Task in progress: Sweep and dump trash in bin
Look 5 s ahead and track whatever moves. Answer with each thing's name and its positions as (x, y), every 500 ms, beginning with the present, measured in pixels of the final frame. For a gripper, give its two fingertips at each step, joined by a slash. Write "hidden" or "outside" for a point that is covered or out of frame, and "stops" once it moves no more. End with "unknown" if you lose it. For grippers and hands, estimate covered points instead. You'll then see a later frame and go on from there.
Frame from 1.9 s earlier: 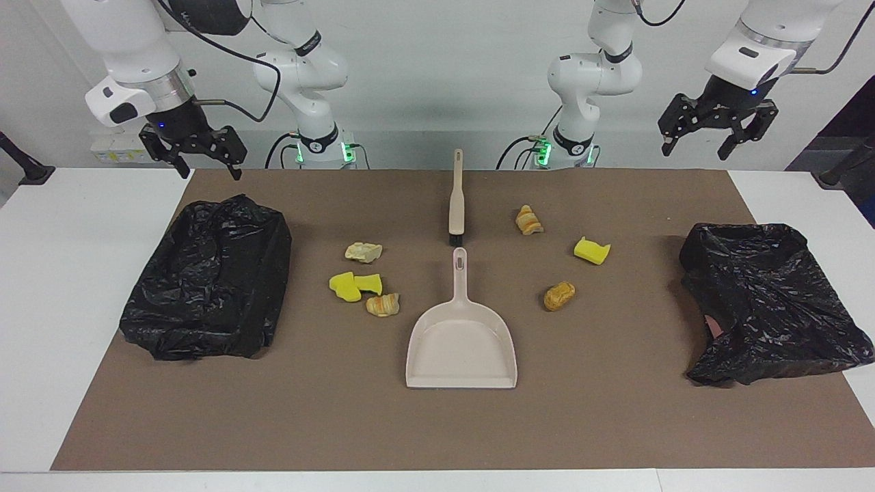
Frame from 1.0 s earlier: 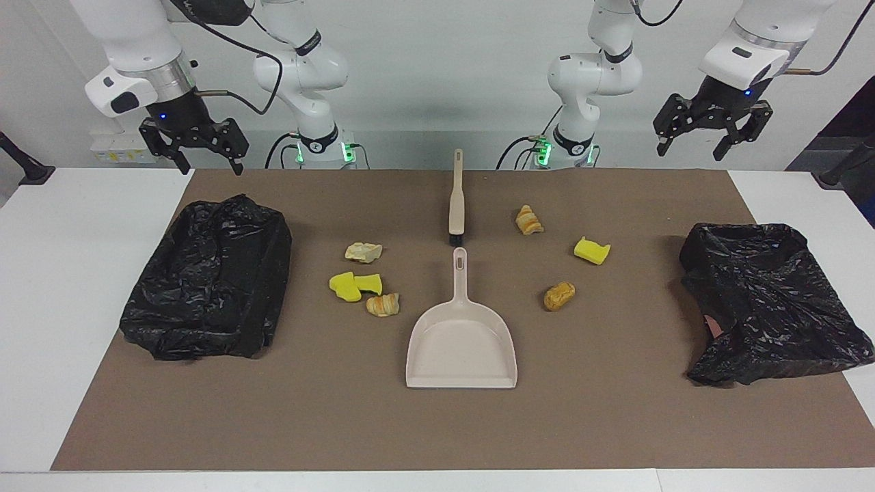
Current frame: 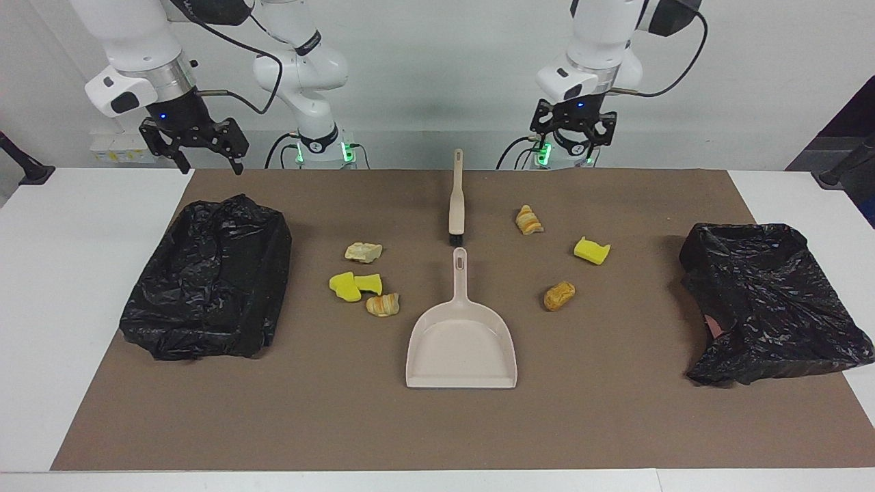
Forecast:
beige hand brush: (457, 201) (457, 201) (457, 201) (457, 201) (457, 202) (458, 204) (485, 220) (552, 264) (586, 313) (580, 308) (578, 286)
robot's left gripper: (545, 147)/(588, 156) (490, 156)/(526, 165) (460, 165)/(492, 172) (449, 171)/(478, 177) (451, 174)/(474, 178) (458, 177)/(466, 178) (488, 190)/(497, 191) (554, 228)/(564, 230) (607, 277)/(617, 282) (618, 285)/(625, 294) (620, 272)/(624, 281)
robot's right gripper: (189, 171)/(238, 172) (189, 170)/(238, 171) (188, 169)/(237, 170) (188, 169)/(237, 169) (189, 168)/(238, 169) (191, 168)/(240, 169) (225, 168)/(274, 166) (328, 201)/(373, 201) (420, 252)/(460, 256) (437, 274)/(476, 276) (441, 275)/(475, 276)

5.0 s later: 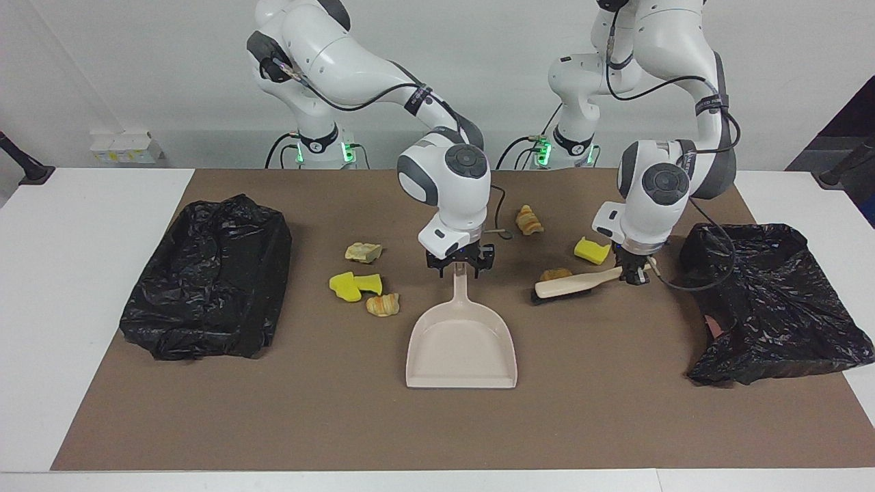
beige hand brush: (578, 284) (581, 254) (608, 256) (639, 253) (639, 233) (615, 230) (580, 237) (543, 240) (490, 220) (516, 202) (535, 196)
beige dustpan: (461, 336) (461, 336) (459, 339) (467, 300) (465, 235) (456, 225) (462, 228) stops
yellow and green sponge piece: (591, 250) (592, 247) (589, 249) (591, 250) (591, 250) (588, 252) (560, 266) (520, 270) (485, 262) (474, 258) (471, 258)
brown bread roll: (555, 277) (554, 252) (550, 247) (550, 247) (550, 247) (548, 247) (536, 247) (518, 246) (478, 230) (469, 234) (468, 235)
robot's left gripper: (619, 270)/(624, 279) (619, 232)/(624, 241) (634, 222)/(643, 229) (642, 210)/(652, 212) (629, 194)/(639, 194) (598, 191)/(608, 190) (566, 202)/(575, 202) (535, 206)/(544, 207) (492, 189)/(501, 191) (513, 166)/(523, 166) (510, 160)/(519, 157)
robot's right gripper: (442, 275)/(474, 276) (444, 282)/(469, 282) (449, 284)/(461, 284) (434, 247)/(447, 243) (417, 202)/(424, 194) (409, 206)/(413, 197) (416, 210)/(419, 201) stops

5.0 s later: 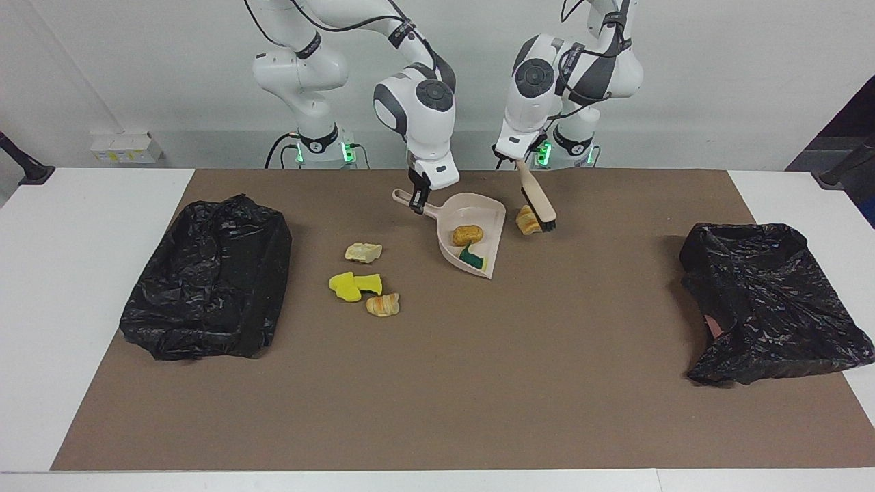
beige hand brush: (536, 195) (539, 197) (509, 209) (482, 204) (505, 202) (503, 200) (479, 192) (475, 192) (470, 191) stops
beige dustpan: (465, 230) (465, 230) (465, 230) (465, 230) (461, 231) (409, 230) (297, 225) (217, 225) (192, 230) (178, 230) (177, 219)
striped croissant: (528, 220) (528, 220) (505, 234) (471, 230) (470, 231) (419, 228) (312, 220) (237, 221) (220, 228) (233, 239) (254, 245)
yellow and green sponge piece: (470, 258) (470, 258) (470, 258) (466, 253) (464, 255) (408, 253) (294, 250) (214, 250) (202, 258) (194, 257) (196, 245)
brown bread roll: (468, 235) (468, 235) (468, 235) (451, 228) (450, 227) (396, 221) (285, 216) (207, 216) (191, 224) (207, 230) (233, 230)
robot's left gripper: (511, 160)/(519, 157) (511, 168)/(518, 164) (487, 182)/(496, 180) (478, 170)/(486, 172) (498, 166)/(507, 166) (493, 168)/(502, 167) (464, 161)/(473, 160) (465, 166)/(473, 165) (463, 163)/(471, 164) (454, 168)/(484, 171) (503, 196)/(540, 201)
robot's right gripper: (419, 213)/(422, 204) (418, 216)/(421, 207) (418, 216)/(421, 207) (418, 216)/(421, 207) (417, 216)/(421, 207) (363, 204)/(369, 196) (237, 201)/(245, 191) (134, 199)/(143, 189) (107, 208)/(114, 197) (112, 212)/(115, 200) (122, 197)/(124, 184)

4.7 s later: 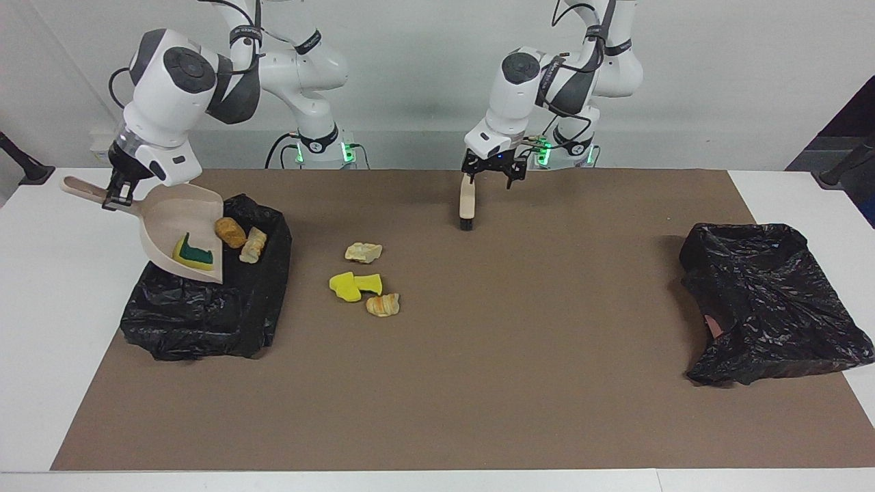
beige dustpan: (175, 228) (179, 211) (166, 205) (168, 202) (167, 207) (179, 197) (232, 181) (314, 197) (390, 225) (447, 270) (470, 301)
yellow and green sponge piece: (193, 253) (200, 237) (188, 232) (192, 230) (207, 242) (223, 250) (231, 250) stops
robot's left gripper: (472, 182)/(505, 187) (541, 211)/(583, 216) (630, 190)/(681, 196) (659, 164)/(712, 170) stops
robot's right gripper: (108, 207)/(111, 195) (122, 184)/(124, 171) (110, 173)/(112, 161) (124, 167)/(127, 157) (132, 182)/(131, 171) (124, 164)/(125, 153) (169, 138)/(176, 129) (258, 146)/(270, 141) (373, 168)/(386, 167) (449, 213)/(462, 213) (470, 252)/(482, 252)

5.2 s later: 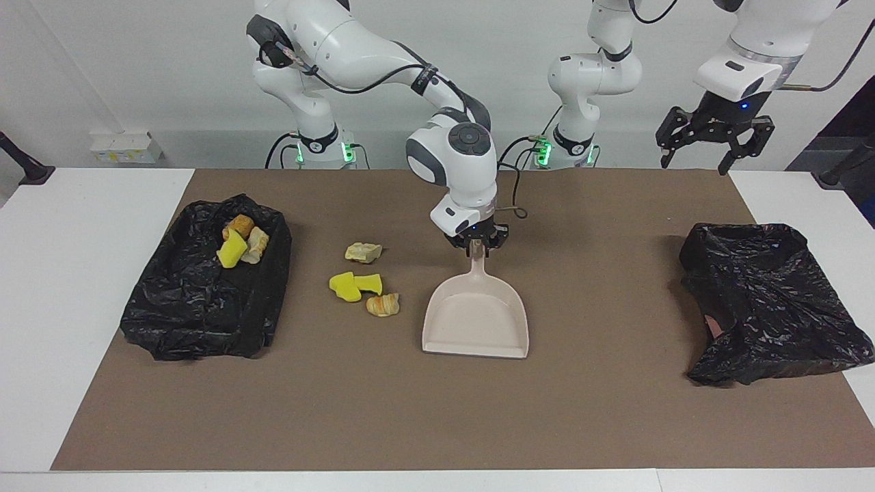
beige hand brush: hidden hidden (468, 187) (468, 187) (468, 187) (468, 187) (468, 188) (470, 190) (466, 189) (428, 186) (376, 217)
beige dustpan: (476, 309) (477, 308) (477, 307) (477, 307) (477, 307) (477, 307) (477, 309) (476, 313) (478, 292) (469, 280) (458, 275)
robot's left gripper: (668, 165)/(721, 170) (664, 171)/(717, 177) (596, 209)/(644, 215) (511, 235)/(552, 240) (464, 247)/(497, 250) (465, 250)/(492, 253) (473, 253)/(484, 255) (500, 254)/(511, 259) (530, 253)/(537, 262) (526, 253)/(530, 264) (509, 248)/(514, 257)
robot's right gripper: (469, 255)/(485, 255) (455, 250)/(490, 251) (439, 187)/(477, 189) (440, 142)/(475, 143) (453, 154)/(485, 154) (455, 162)/(486, 161) (457, 168)/(482, 166) (465, 169)/(473, 168) (460, 164)/(469, 164) (422, 156)/(431, 156) (340, 200)/(350, 200)

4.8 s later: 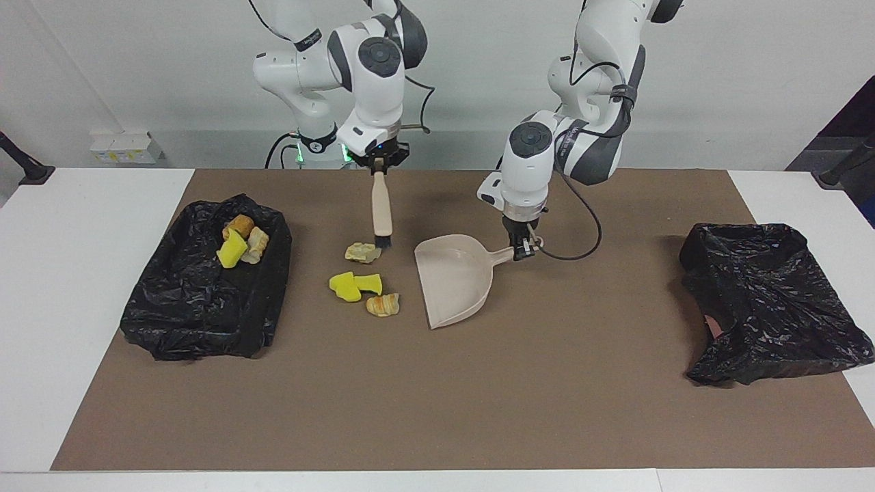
beige hand brush: (381, 205) (367, 237) (353, 269) (420, 246) (402, 270) (398, 288) (422, 282) (435, 251) (405, 221) (371, 206) (375, 205)
beige dustpan: (459, 276) (456, 272) (453, 268) (454, 268) (463, 270) (469, 273) (469, 274) (471, 273) (473, 269) (475, 264) (474, 253)
pale cream food chunk: (362, 251) (366, 250) (369, 249) (401, 227) (402, 226) (402, 225) hidden hidden (402, 225) stops
yellow sponge piece: (344, 286) (357, 284) (369, 282) (441, 259) (423, 278) (415, 289) (440, 279) (456, 260) (418, 247) (385, 231) (384, 232)
yellow sponge piece: (368, 283) (378, 281) (388, 279) (458, 276) (472, 280) (481, 283) (483, 284) (484, 285) (484, 285) (485, 279) (483, 269)
striped pastry piece: (383, 305) (383, 305) (383, 305) (400, 307) (401, 307) (404, 306) (431, 294) (468, 277) (472, 271) (474, 265) (471, 255)
robot's left gripper: (514, 249)/(518, 260) (507, 247)/(511, 256) (507, 246)/(510, 255) (508, 245)/(512, 255) (513, 247)/(517, 256) (524, 247)/(528, 257) (525, 247)/(529, 257) (526, 250)/(530, 260) (531, 254)/(533, 264) (533, 250)/(534, 260) (529, 238)/(531, 247)
robot's right gripper: (374, 172)/(384, 172) (315, 231)/(325, 231) (343, 234)/(352, 233) (406, 213)/(415, 211) (387, 222)/(396, 219) (365, 265)/(375, 262) (400, 247)/(409, 244) (433, 217)/(443, 214) (393, 176)/(403, 174) (362, 171)/(371, 171) (371, 169)/(380, 169)

